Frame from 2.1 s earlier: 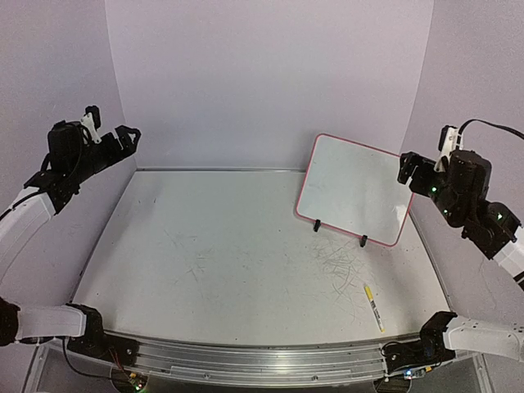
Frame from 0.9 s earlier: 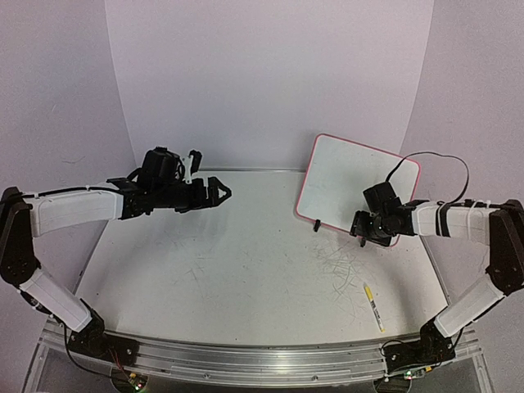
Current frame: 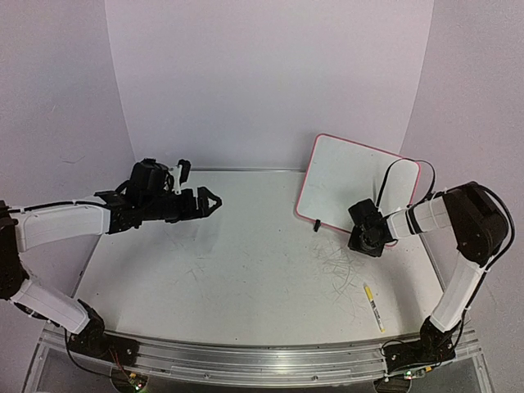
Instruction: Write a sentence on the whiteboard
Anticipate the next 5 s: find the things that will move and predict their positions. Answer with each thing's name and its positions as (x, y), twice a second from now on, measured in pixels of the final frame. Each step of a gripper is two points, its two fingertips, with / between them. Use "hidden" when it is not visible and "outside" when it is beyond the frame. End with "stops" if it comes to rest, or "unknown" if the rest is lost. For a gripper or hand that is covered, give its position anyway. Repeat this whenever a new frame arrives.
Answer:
pink-framed whiteboard: (357, 189) (357, 189) (330, 196) (291, 209) (275, 216) stops
white marker pen: (374, 309) (374, 309) (374, 309) (374, 309) (374, 309) (374, 309) (374, 309) (374, 309) (371, 309) (360, 298) (325, 232)
yellow marker cap: (368, 292) (368, 292) (368, 292) (368, 292) (368, 292) (368, 292) hidden hidden hidden hidden (320, 210)
robot's left gripper: (195, 208)/(220, 203) (191, 206)/(216, 199) (194, 206)/(219, 200) (182, 194)/(208, 187) (170, 185)/(196, 175) (168, 167)/(196, 160) (174, 156)/(203, 150) (173, 154)/(201, 147) (175, 155)/(203, 149) (178, 152)/(206, 146) (222, 160)/(244, 159)
robot's right gripper: (357, 243)/(368, 246) (360, 242)/(363, 243) (345, 245)/(349, 245) (319, 259)/(322, 258) (308, 265)/(312, 263) (320, 261)/(344, 260) (360, 301)/(383, 305) (366, 300)/(377, 303) (365, 301)/(372, 303) (361, 290)/(363, 291) (312, 214)/(314, 214)

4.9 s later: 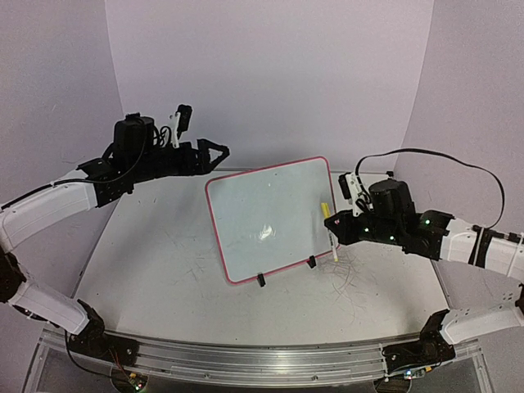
white marker pen: (330, 233) (302, 226) (299, 227) (293, 219) (280, 193) (280, 166) (290, 156) (305, 164) (320, 168) (345, 162) (342, 171)
yellow marker cap: (326, 211) (292, 205) (286, 208) (278, 201) (261, 178) (255, 156) (254, 149) (230, 151) (215, 152) hidden hidden
robot's left gripper: (205, 155)/(229, 153) (274, 213)/(292, 220) (287, 208)/(295, 209) (291, 212)/(293, 213) (260, 171)/(263, 171) (259, 151)/(261, 150) (264, 145)/(265, 144) (263, 147)/(264, 146) (184, 133)/(185, 131) (162, 223)/(165, 222) (164, 252)/(167, 252)
robot's right gripper: (325, 223)/(327, 222) (291, 218)/(293, 216) (290, 222)/(291, 220) (292, 221)/(294, 219) (301, 190)/(327, 185) (300, 161)/(304, 171) (298, 147)/(293, 155) (293, 150)/(292, 151) (346, 155)/(345, 156) (352, 154)/(352, 154) (347, 162)/(347, 163)

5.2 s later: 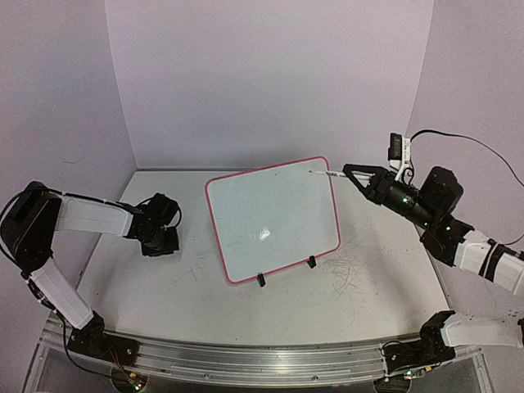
white marker pen: (341, 174) (340, 175) (322, 185) (291, 207) (283, 223) (281, 223) (282, 205) (282, 201) (282, 207) (279, 209) (279, 212)
robot's left gripper: (166, 249)/(170, 248) (165, 253)/(174, 252) (146, 206)/(172, 198) (246, 205)/(261, 208) (267, 233)/(272, 237) (272, 237)/(273, 237) (272, 224)/(273, 224) (273, 220)/(273, 221) (272, 226)/(272, 227) stops
robot's right gripper: (345, 168)/(346, 168) (345, 169)/(345, 169) (334, 174)/(335, 174) (285, 210)/(286, 209) (282, 218)/(282, 217) (280, 217)/(281, 213) (277, 210)/(275, 210) (269, 209)/(268, 209) (266, 213)/(265, 213) stops

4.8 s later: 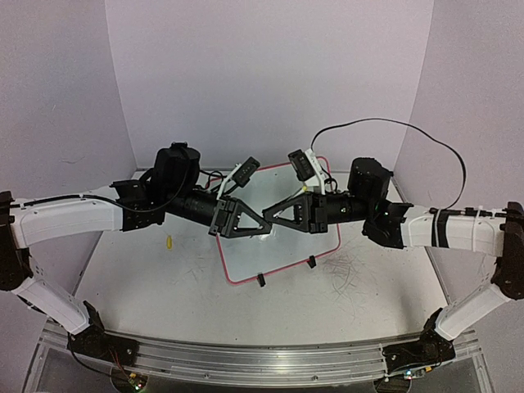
white marker pen: (278, 211) (279, 212) (279, 214) (278, 217) (278, 216) (276, 219) (275, 220) (274, 221) (273, 222) (276, 214) (310, 189)
robot's left gripper: (270, 228)/(270, 229) (271, 227)/(271, 228) (269, 229)/(270, 230) (268, 232)/(268, 235) (267, 232)/(268, 235) (267, 234)/(267, 235) (265, 239)/(265, 239) (264, 239)/(264, 239) (263, 241)/(263, 242) (262, 240)/(263, 241) (206, 173)/(225, 174)
robot's right gripper: (265, 217)/(264, 216) (266, 216)/(266, 215) (267, 220)/(266, 219) (267, 223)/(266, 222) (267, 221)/(266, 220) (268, 219)/(268, 216) (271, 226)/(270, 222) (267, 226)/(266, 224) (265, 228)/(264, 226) (264, 226)/(263, 225) (324, 159)/(326, 158)

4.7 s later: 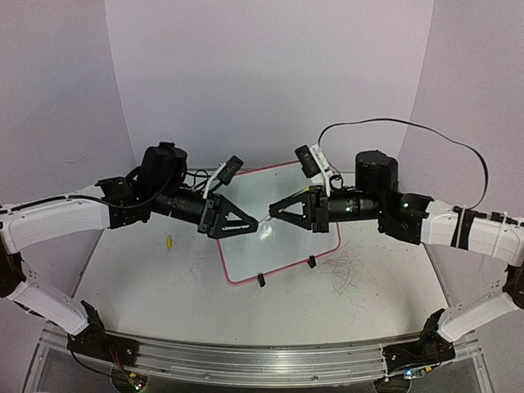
white marker pen: (278, 210) (338, 171) (366, 154) (363, 156) (352, 157) (319, 160) (282, 167) (254, 177) (239, 180) stops
robot's left gripper: (250, 220)/(257, 227) (182, 173)/(207, 165) (174, 220)/(199, 209) (192, 215)/(212, 207) (195, 219)/(209, 212) (209, 223)/(220, 220) (212, 216)/(217, 214) (216, 217)/(219, 217) stops
robot's right gripper: (272, 210)/(272, 209) (332, 151)/(335, 150) (351, 150)/(354, 150) (346, 156)/(349, 155) (337, 155)/(339, 154) (316, 156)/(318, 154) (271, 166)/(273, 164) (239, 186)/(241, 184) (229, 183)/(230, 181) stops

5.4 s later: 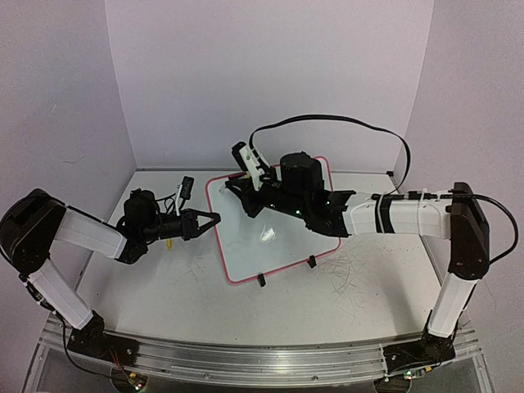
white marker pen: (236, 182) (234, 181) (233, 180) (226, 183) (225, 190) (233, 192) (239, 193) (239, 195) (237, 197) (233, 198) (229, 196)
robot's right gripper: (227, 183)/(229, 182) (228, 182)/(230, 180) (225, 180)/(227, 178) (219, 184)/(221, 182) (219, 189)/(221, 188) (228, 191)/(230, 189) (234, 193)/(236, 191) (234, 195)/(236, 194) (232, 197)/(235, 196) (226, 200)/(228, 198) (222, 198)/(224, 196)

